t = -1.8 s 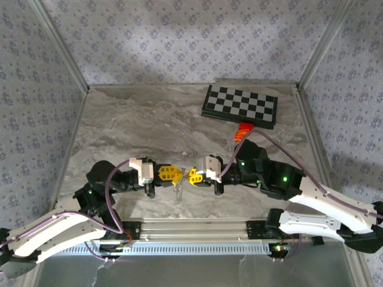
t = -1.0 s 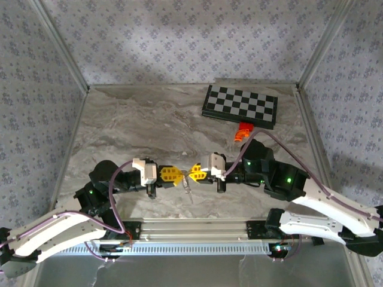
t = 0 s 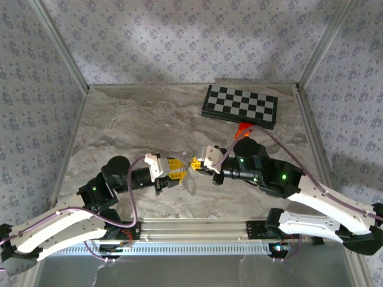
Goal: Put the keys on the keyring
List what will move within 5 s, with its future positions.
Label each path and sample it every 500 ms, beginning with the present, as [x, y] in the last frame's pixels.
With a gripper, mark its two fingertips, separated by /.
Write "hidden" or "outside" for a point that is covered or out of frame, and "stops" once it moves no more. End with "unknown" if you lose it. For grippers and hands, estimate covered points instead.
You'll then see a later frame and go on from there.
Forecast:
metal keyring plate with rings: [189, 181] [196, 160] [202, 139] [192, 131] [184, 130] [185, 135] [191, 144] [193, 153] [194, 159] [195, 163] [196, 165]
key with green tag: [193, 163] hidden hidden hidden hidden [190, 131] [199, 149] [205, 167] [208, 180] [210, 189] [210, 189]
robot's left gripper: [184, 165]/[186, 172] [179, 160]/[185, 173] stops
robot's right gripper: [192, 163]/[192, 163] [200, 144]/[200, 144] [203, 127]/[203, 127] [191, 115]/[191, 115] [187, 118]/[188, 118] [189, 127]/[190, 127] [199, 145]/[200, 145] [204, 163]/[205, 163] [207, 179]/[207, 179] [209, 184]/[209, 184] [210, 187]/[212, 187]

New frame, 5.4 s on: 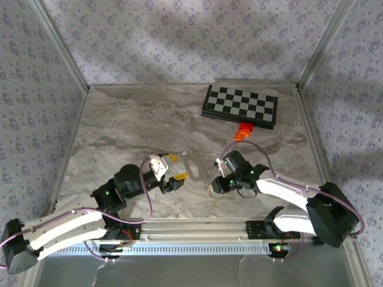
robot's left gripper: [178, 159]/[187, 172] [173, 155]/[188, 174] [158, 153]/[177, 166] [129, 154]/[152, 158] [115, 158]/[139, 157] [112, 155]/[136, 153] [105, 157]/[128, 157] [98, 156]/[121, 153] [105, 144]/[127, 142] [105, 142]/[126, 139] [103, 141]/[123, 137]
robot's right gripper: [213, 188]/[217, 186] [216, 182]/[224, 178] [220, 171]/[238, 163] [233, 160]/[255, 155] [248, 157]/[271, 156] [251, 157]/[274, 155] [252, 160]/[274, 158] [253, 156]/[276, 155] [255, 148]/[277, 148] [256, 140]/[276, 141] [257, 136]/[278, 137]

